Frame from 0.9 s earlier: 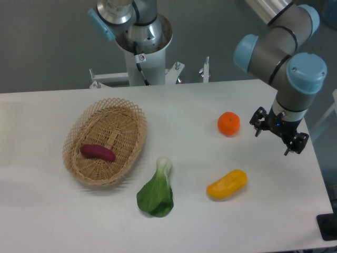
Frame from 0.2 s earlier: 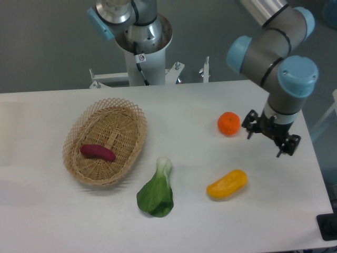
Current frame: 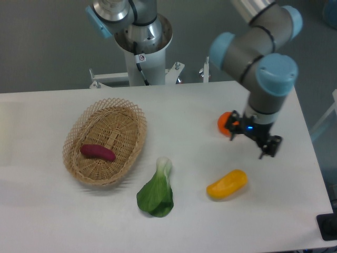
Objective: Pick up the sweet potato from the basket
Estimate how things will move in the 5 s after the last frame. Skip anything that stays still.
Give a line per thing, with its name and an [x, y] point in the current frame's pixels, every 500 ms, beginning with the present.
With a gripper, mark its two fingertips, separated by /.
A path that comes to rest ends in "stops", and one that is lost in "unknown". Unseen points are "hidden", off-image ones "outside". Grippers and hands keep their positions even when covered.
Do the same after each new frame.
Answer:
purple sweet potato: [98, 152] [98, 152] [98, 152] [98, 152] [98, 152] [98, 153] [103, 151] [127, 142] [168, 129] [204, 121] [232, 126]
gripper: [263, 155]/[235, 139] [176, 160]/[156, 139] [119, 162]/[108, 138] [112, 158]/[104, 134] [107, 163]/[100, 139] [103, 158]/[100, 147] [102, 153]/[100, 150] [129, 144]/[126, 140] [174, 129]/[170, 126] [208, 119]/[204, 117] [237, 125]/[233, 122]

